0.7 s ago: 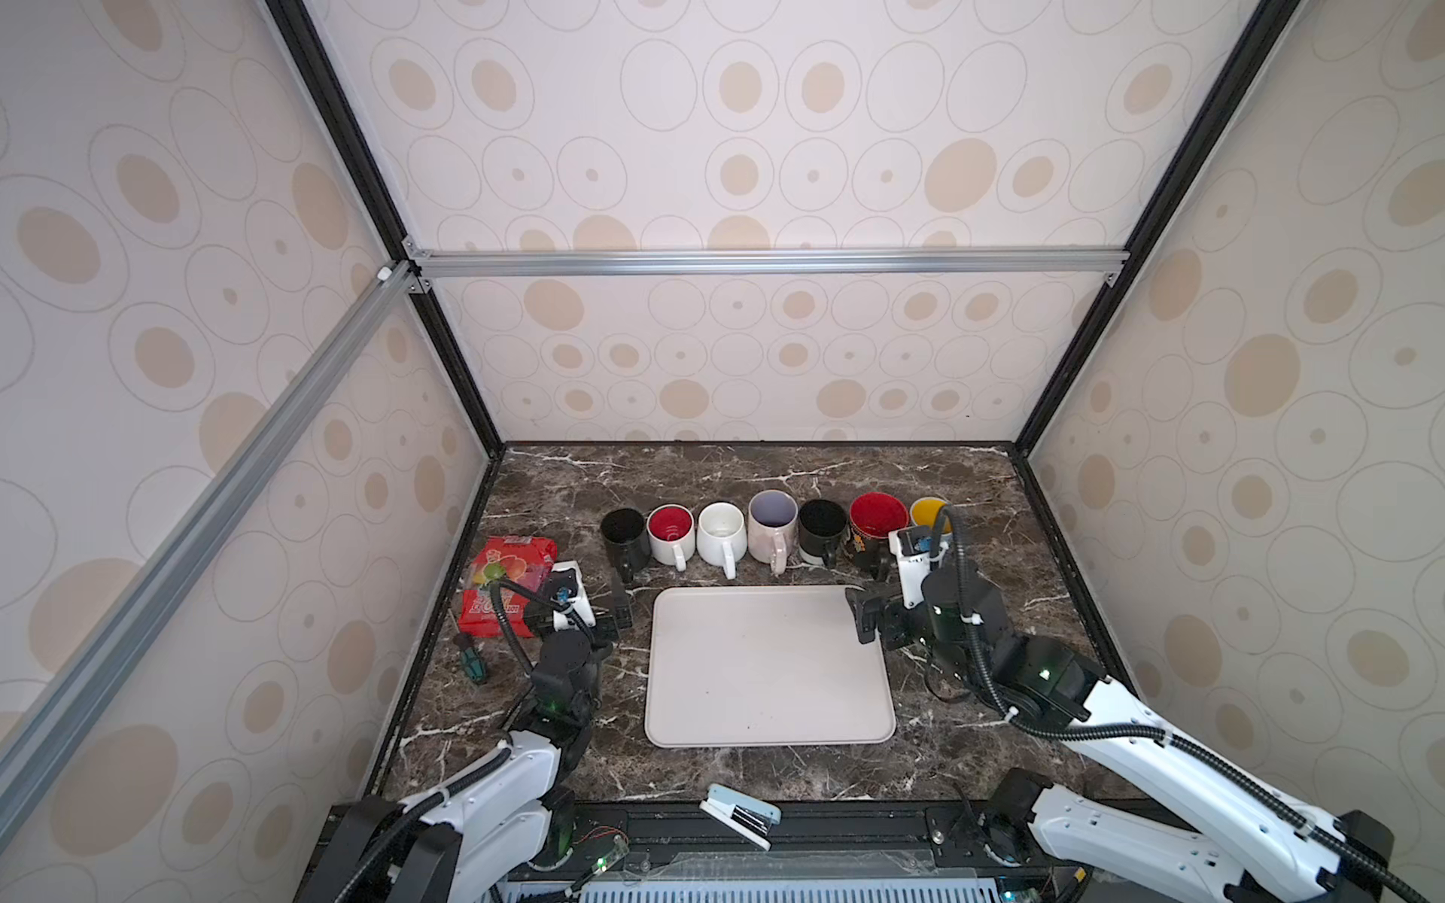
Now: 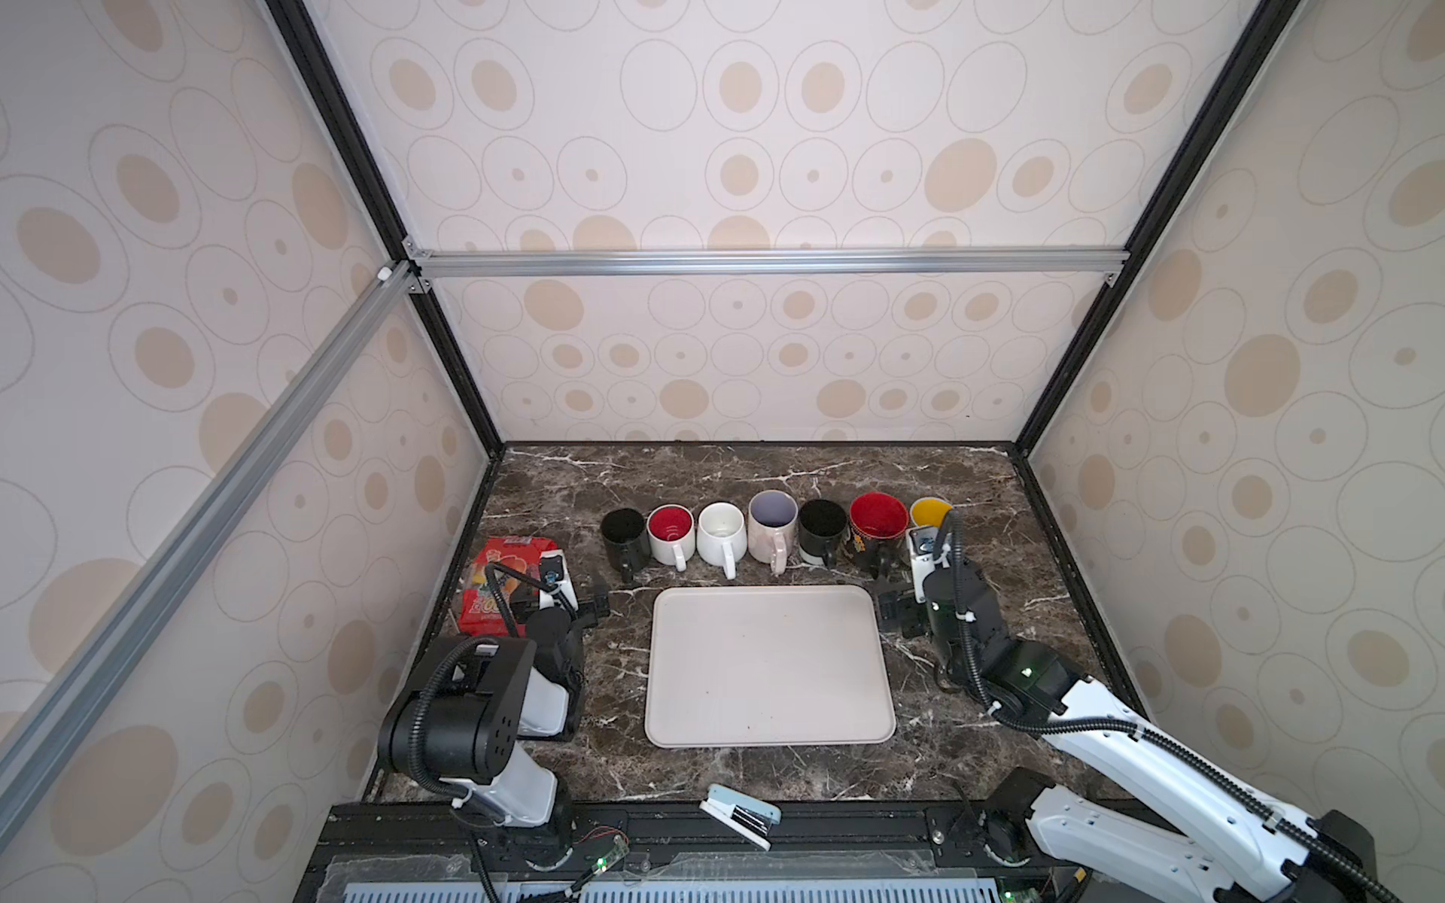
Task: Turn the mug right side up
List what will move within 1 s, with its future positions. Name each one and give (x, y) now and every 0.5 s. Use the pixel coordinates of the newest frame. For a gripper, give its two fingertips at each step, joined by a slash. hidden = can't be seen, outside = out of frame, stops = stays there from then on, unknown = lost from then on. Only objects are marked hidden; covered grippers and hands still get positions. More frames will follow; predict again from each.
right gripper: (878, 594)/(905, 580) (928, 585)/(955, 578) (921, 573)/(946, 564)

